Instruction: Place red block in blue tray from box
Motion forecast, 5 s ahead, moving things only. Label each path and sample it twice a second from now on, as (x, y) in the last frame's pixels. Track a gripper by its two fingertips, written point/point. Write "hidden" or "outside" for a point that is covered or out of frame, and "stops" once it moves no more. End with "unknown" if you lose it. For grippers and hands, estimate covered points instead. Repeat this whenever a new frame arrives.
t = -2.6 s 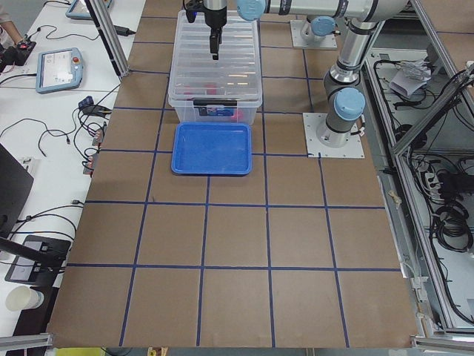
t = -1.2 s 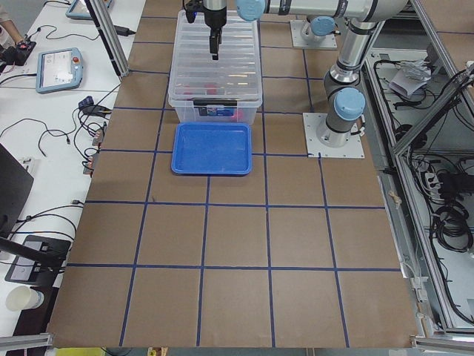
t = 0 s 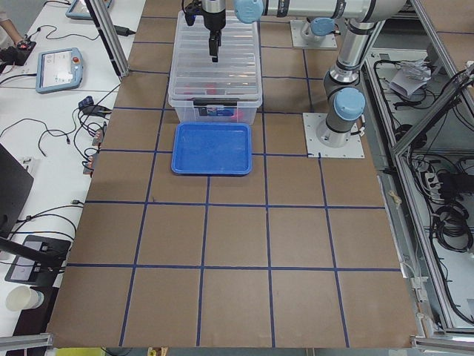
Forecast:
clear plastic box lid: (216, 56) (216, 51) (216, 47) (216, 42) (217, 36) (217, 30) stops
robot's left gripper: (215, 63)/(218, 48) (215, 64)/(218, 49) (215, 64)/(218, 49) (215, 64)/(217, 49) (215, 66)/(217, 52) (211, 73)/(212, 58) (207, 85)/(207, 70) (212, 95)/(210, 81) (215, 105)/(213, 91) (211, 109)/(209, 96) (208, 113)/(206, 100)
robot's right gripper: (218, 14)/(221, 5) (217, 16)/(220, 7) (216, 15)/(219, 5) (216, 9)/outside (216, 2)/outside outside outside outside outside outside outside

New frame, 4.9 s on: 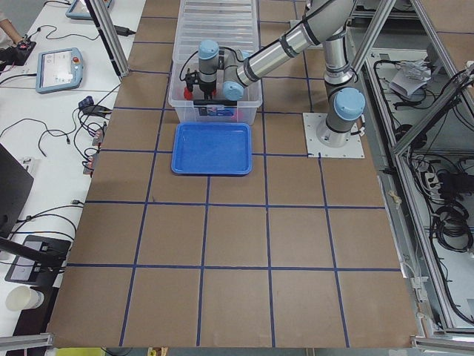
red block: hidden hidden (212, 97) (209, 93) (205, 87) (204, 104) (207, 128) (209, 143) (210, 149) stops
robot's left gripper: (209, 113)/(206, 99) (208, 113)/(207, 105) (207, 106)/(206, 101) (208, 91)/(207, 86) (202, 83)/(203, 77) (199, 114)/(201, 107) (204, 138)/(207, 132) (208, 147)/(210, 141) (204, 147)/(208, 131) (205, 121)/(207, 104) (211, 86)/(212, 71)

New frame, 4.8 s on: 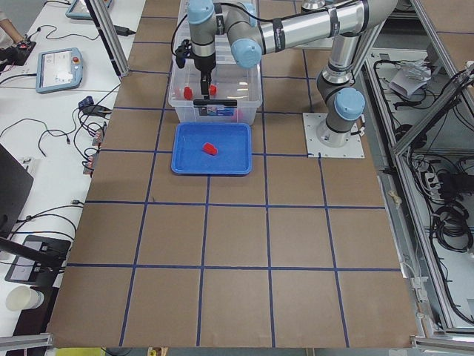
clear plastic box lid: (217, 27) (217, 27) (217, 28) (217, 32) (217, 36) (216, 45) (216, 54) stops
robot's left gripper: (207, 99)/(209, 83) (218, 69)/(218, 54) (221, 62)/(222, 47) stops
robot's right gripper: outside outside outside outside outside (222, 6)/outside (222, 12)/(225, 2) (221, 10)/outside outside outside outside

